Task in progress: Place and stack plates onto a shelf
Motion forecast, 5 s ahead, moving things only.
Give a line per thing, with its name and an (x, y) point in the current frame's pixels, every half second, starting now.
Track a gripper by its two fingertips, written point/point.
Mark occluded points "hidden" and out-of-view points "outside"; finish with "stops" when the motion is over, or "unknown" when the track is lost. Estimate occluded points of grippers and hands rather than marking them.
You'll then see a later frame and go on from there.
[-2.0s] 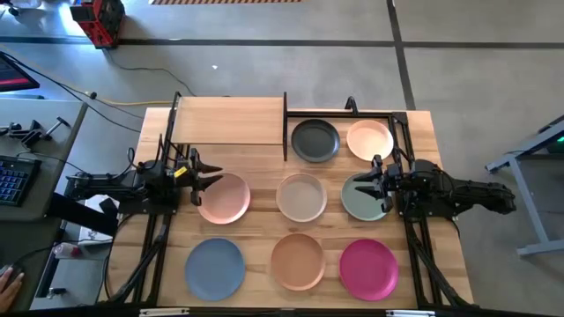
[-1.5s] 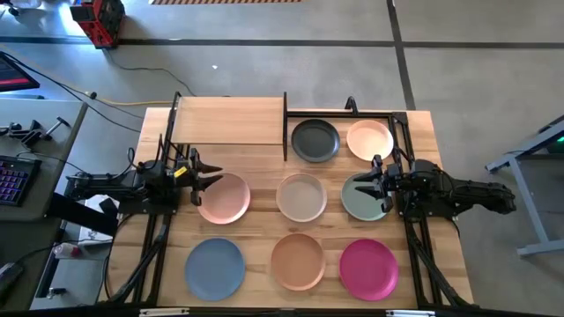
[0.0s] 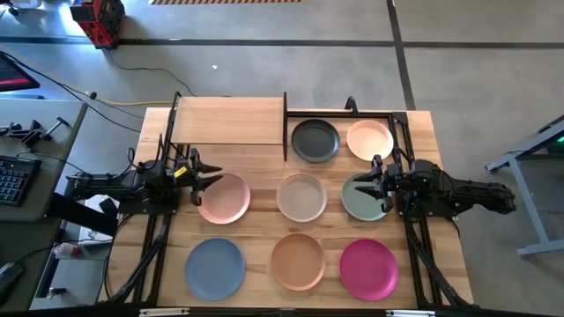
robot's left gripper: (223, 170)/(223, 176) (223, 170)/(223, 176) (223, 170)/(223, 176) (219, 160)/(220, 165) (210, 147)/(210, 151) (189, 127)/(189, 130) (177, 112)/(178, 115) (189, 101)/(192, 106) (202, 106)/(206, 111) (218, 118)/(222, 123) (228, 121)/(232, 125)
robot's right gripper: (355, 188)/(353, 181) (355, 188)/(353, 181) (355, 188)/(353, 181) (355, 188)/(353, 181) (356, 177)/(355, 171) (375, 145)/(375, 140) (393, 135)/(393, 130) (367, 128)/(371, 121) (340, 149)/(343, 140) (325, 161)/(326, 153) (319, 164)/(319, 156)

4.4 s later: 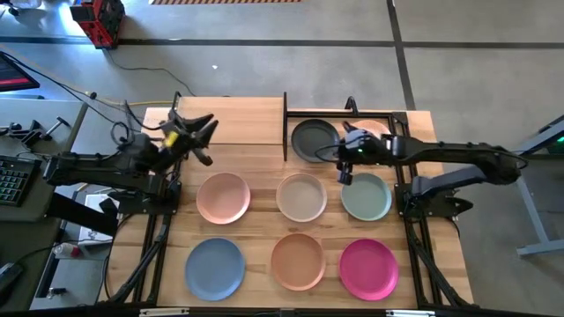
black plate: (316, 140) (316, 140) (316, 140) (316, 140) (318, 139) (324, 133) (330, 126) (335, 98) (326, 73) (298, 74) (268, 81)
robot's left gripper: (215, 116)/(219, 121) (227, 121)/(231, 125) (230, 122)/(234, 126) (230, 122)/(234, 126) (230, 122)/(234, 126) (230, 122)/(234, 126) (230, 121)/(234, 124) (220, 100)/(224, 102) (216, 90)/(221, 92) (223, 110)/(228, 112) (224, 107)/(228, 109)
robot's right gripper: (327, 160)/(329, 152) (319, 164)/(320, 156) (318, 167)/(318, 160) (319, 167)/(319, 161) (319, 164)/(319, 163) (318, 155)/(318, 155) (326, 144)/(326, 144) (328, 120)/(328, 120) (318, 97)/(318, 97) (293, 102)/(293, 102) (265, 105)/(265, 105)

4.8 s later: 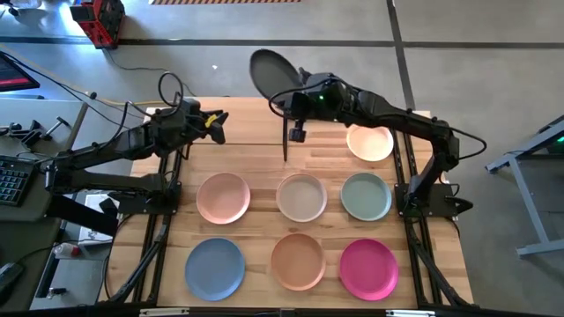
black plate: (277, 78) (256, 85) (251, 107) (251, 117) stops
robot's left gripper: (223, 110)/(228, 112) (225, 106)/(229, 108) (224, 107)/(229, 109) (225, 107)/(229, 110) (225, 108)/(229, 110) (225, 108)/(229, 110) (225, 108)/(229, 110) (224, 111)/(228, 113) (231, 131)/(234, 134) (227, 177)/(228, 181) (226, 209)/(226, 215)
robot's right gripper: (277, 106)/(277, 106) (257, 112)/(257, 112) (257, 136)/(257, 136) (261, 137)/(261, 137) (262, 139)/(262, 139) (263, 140)/(263, 139) (264, 140)/(263, 137) (265, 140)/(264, 137) (292, 140)/(292, 137) (304, 160)/(304, 158) (298, 177)/(298, 175)

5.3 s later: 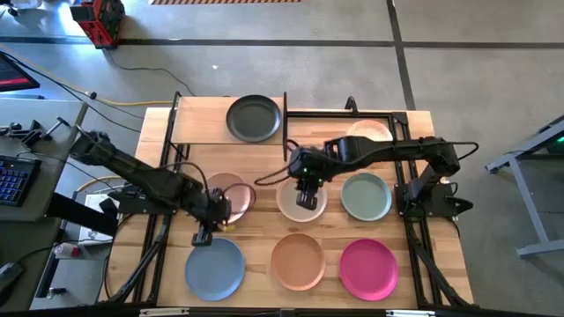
blue plate: (215, 269) (215, 269) (215, 269) (215, 269) (214, 269) (219, 266) (239, 235) (256, 195) (260, 171) (261, 159) (263, 154)
robot's left gripper: (222, 225)/(220, 231) (218, 235)/(217, 241) (218, 235)/(217, 241) (217, 235)/(216, 241) (217, 238)/(217, 239) (219, 236)/(219, 236) (229, 207)/(229, 207) (234, 173)/(234, 173) (236, 155)/(236, 155) (238, 142)/(238, 142) (238, 140)/(238, 141)
robot's right gripper: (296, 189)/(297, 185) (295, 208)/(297, 202) (294, 214)/(295, 208) (294, 215)/(295, 209) (294, 215)/(295, 209) (294, 215)/(295, 209) (291, 197)/(293, 191) (279, 168)/(282, 162) (277, 156)/(280, 150) (280, 147)/(283, 142) (282, 141)/(282, 140)

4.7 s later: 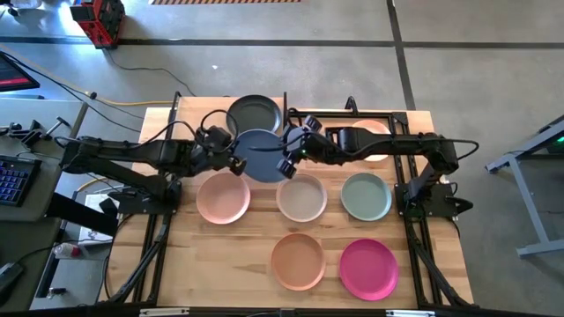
blue plate: (262, 156) (264, 153) (267, 156) (269, 153) (261, 122) (256, 98) (252, 84) (252, 94) (253, 103) (253, 111) (253, 113)
robot's left gripper: (238, 141)/(238, 141) (238, 139)/(239, 140) (247, 138)/(250, 141) (234, 124)/(238, 127) (226, 120)/(230, 123) stops
robot's right gripper: (281, 145)/(283, 141) (282, 138)/(283, 138) (283, 137)/(283, 137) (286, 130)/(286, 130) (279, 102)/(279, 102) (285, 65)/(285, 65) (275, 78)/(275, 78) (279, 90)/(279, 90) (276, 99)/(276, 99) stops

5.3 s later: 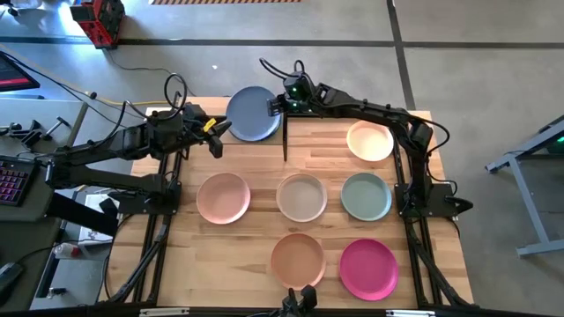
robot's right gripper: (274, 102)/(275, 101) (274, 100)/(277, 100) (273, 99)/(276, 98) (298, 108)/(300, 106) (330, 146)/(332, 144) (345, 162)/(348, 159) (336, 176)/(339, 174) (347, 161)/(349, 158) (350, 186)/(352, 183) (345, 214)/(345, 210) (344, 234)/(344, 229)

